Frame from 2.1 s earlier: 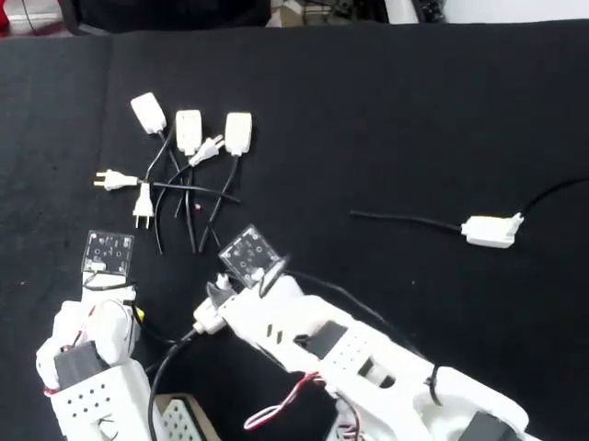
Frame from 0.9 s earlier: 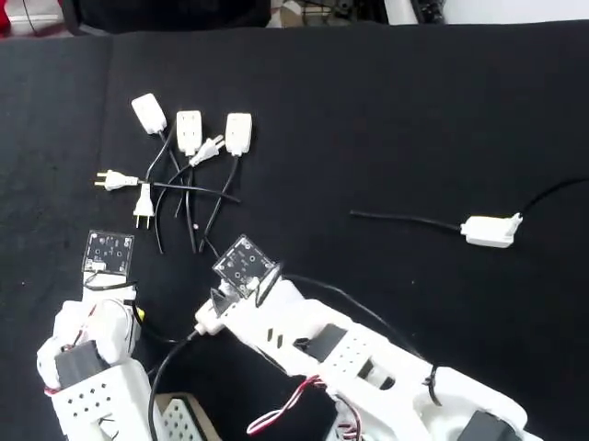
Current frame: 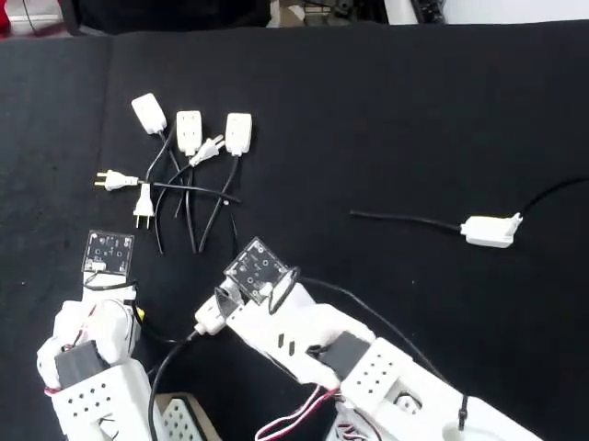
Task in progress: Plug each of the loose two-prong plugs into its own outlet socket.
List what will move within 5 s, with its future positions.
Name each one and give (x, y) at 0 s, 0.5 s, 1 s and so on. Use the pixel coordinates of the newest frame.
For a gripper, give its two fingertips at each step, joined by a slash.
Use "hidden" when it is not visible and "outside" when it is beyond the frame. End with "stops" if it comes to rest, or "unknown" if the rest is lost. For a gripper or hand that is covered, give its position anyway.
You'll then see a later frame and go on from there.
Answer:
white outlet socket with black cord: (217, 311) (217, 312) (216, 312) (249, 300) (332, 280) (443, 273) (499, 277) (497, 276) (489, 276) stops
white two-prong plug with black cord: (230, 291) (228, 292) (225, 292) (235, 289) hidden hidden hidden hidden hidden hidden (509, 271)
left gripper: (127, 313)/(139, 315) (127, 313)/(139, 315) (127, 313)/(139, 315) (127, 313)/(139, 315) (127, 313)/(139, 315) (127, 313)/(139, 315) (127, 313)/(139, 315) (127, 313)/(139, 315) (127, 313)/(139, 315) (128, 309)/(141, 311) (132, 300)/(144, 302)
right gripper: (225, 300)/(237, 288) (223, 300)/(236, 288) (221, 300)/(234, 288) (258, 289)/(272, 278) (339, 274)/(355, 267) (448, 267)/(465, 266) (498, 271)/(514, 272) (498, 271)/(531, 269) (498, 273)/(548, 273) (479, 271)/(512, 274) (428, 256)/(446, 253)

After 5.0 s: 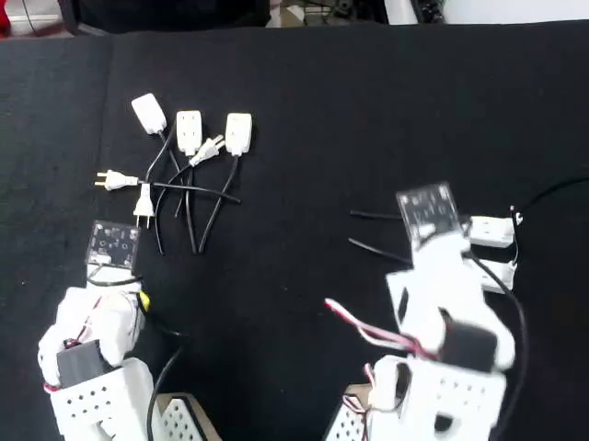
left gripper: (132, 300)/(144, 302) (133, 243)/(152, 244) (167, 170)/(199, 177) (209, 129)/(246, 135) (211, 112)/(253, 114) (214, 118)/(254, 123) (219, 125)/(254, 132) (223, 132)/(253, 139) (224, 136)/(254, 145) (224, 141)/(254, 151) (225, 145)/(251, 154)
right gripper: (428, 256)/(446, 253) (411, 235)/(426, 234) (412, 243)/(426, 243) stops

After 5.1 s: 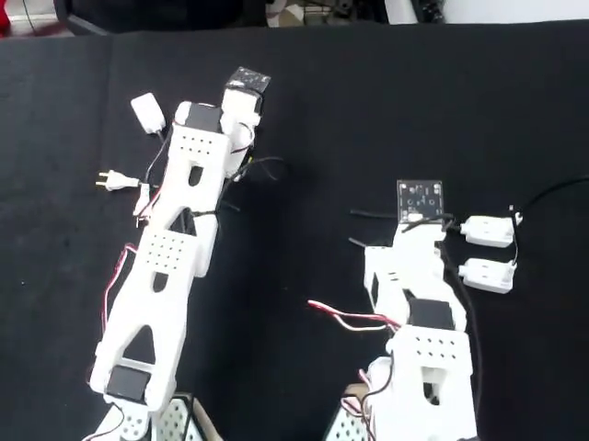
white outlet socket with black cord: (241, 131) hidden hidden hidden hidden hidden (190, 185) (228, 236) (228, 253) (225, 258) (225, 260)
white two-prong plug with black cord: (144, 205) hidden hidden hidden hidden hidden (128, 204) stops
left gripper: (225, 145)/(250, 154) (208, 133)/(232, 141) (201, 101)/(225, 108) (193, 71)/(219, 76) (185, 45)/(212, 49) (178, 111)/(203, 119) (172, 196)/(195, 206) (207, 247)/(229, 262) (208, 262)/(230, 277) (204, 266)/(241, 288) (206, 259)/(250, 282)

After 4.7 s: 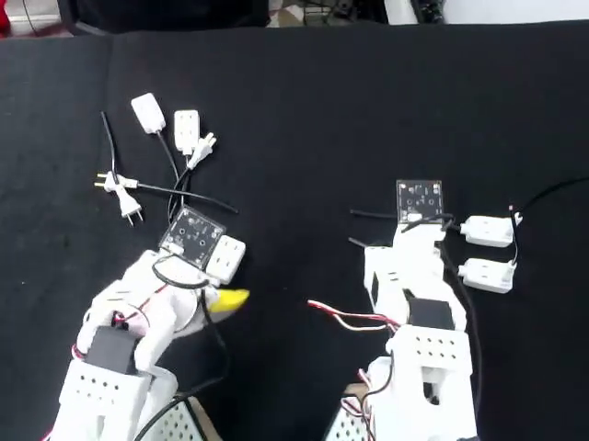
white outlet socket with black cord: (225, 259) (225, 260) (225, 261) (222, 270) (226, 285) (228, 290) stops
left gripper: (202, 266)/(248, 293) (209, 255)/(250, 275) (212, 253)/(250, 275) (216, 256)/(242, 275) (227, 271)/(246, 292) (223, 273)/(242, 291) (150, 241)/(171, 242) (98, 285)/(112, 282) (110, 305)/(123, 304) (113, 311)/(125, 310) (114, 312)/(126, 311)
right gripper: (411, 247)/(425, 247) (411, 247)/(425, 247) (411, 247)/(425, 247) (411, 247)/(425, 247) (411, 247)/(425, 247) (411, 247)/(425, 247) (401, 240)/(415, 239) (344, 198)/(359, 194) (263, 149)/(280, 145) (200, 152)/(224, 149) (196, 154)/(223, 152)

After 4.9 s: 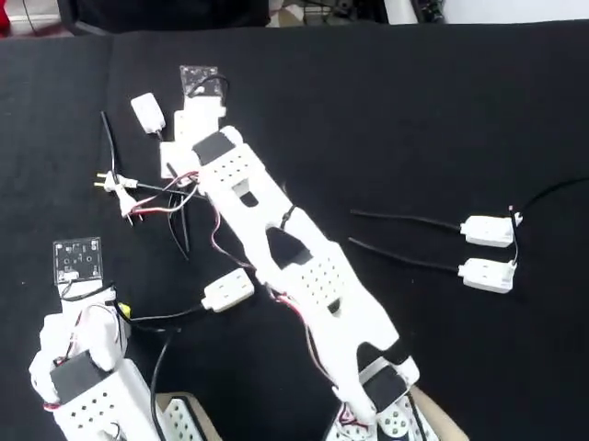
white two-prong plug with black cord: hidden hidden hidden (204, 152) (204, 152) hidden hidden hidden (220, 164) (220, 164) hidden
white outlet socket with black cord: (187, 131) (187, 131) (174, 136) (174, 136) (174, 136) (174, 136) (175, 137) (178, 139) stops
white outlet socket with black cord: (148, 113) (148, 113) (141, 118) (141, 118) (141, 118) (141, 118) (142, 120) (143, 123) stops
right gripper: (195, 154)/(223, 152) (201, 154)/(224, 152) (204, 154)/(219, 153) (216, 122)/(232, 121) (221, 137)/(243, 136) (212, 150)/(234, 151) (213, 155)/(234, 156) (222, 153)/(241, 153) (228, 152)/(246, 152) (218, 155)/(241, 154) (220, 161)/(238, 161)

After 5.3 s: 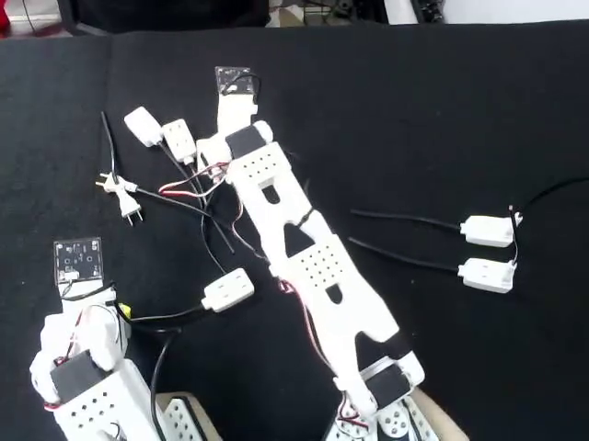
right gripper: (224, 161)/(237, 161) (234, 122)/(248, 123) (260, 73)/(276, 74) (301, 127)/(313, 121) (313, 224)/(318, 210) (317, 273)/(319, 259) (320, 312)/(320, 296) (324, 299)/(326, 276) (341, 244)/(356, 230) (359, 241)/(379, 241) (329, 270)/(348, 272)

